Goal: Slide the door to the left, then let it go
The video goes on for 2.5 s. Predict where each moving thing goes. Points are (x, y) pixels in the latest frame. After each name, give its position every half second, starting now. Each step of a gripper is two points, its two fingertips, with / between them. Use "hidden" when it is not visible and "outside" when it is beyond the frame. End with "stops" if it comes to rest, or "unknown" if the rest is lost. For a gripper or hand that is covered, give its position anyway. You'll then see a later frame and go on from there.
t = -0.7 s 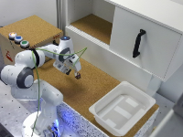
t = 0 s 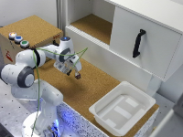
gripper: (76, 71)/(70, 67) (80, 74)/(74, 69) (82, 76)/(76, 71) (81, 74)/(78, 71) (79, 70)/(76, 68) (79, 70)/(75, 70)

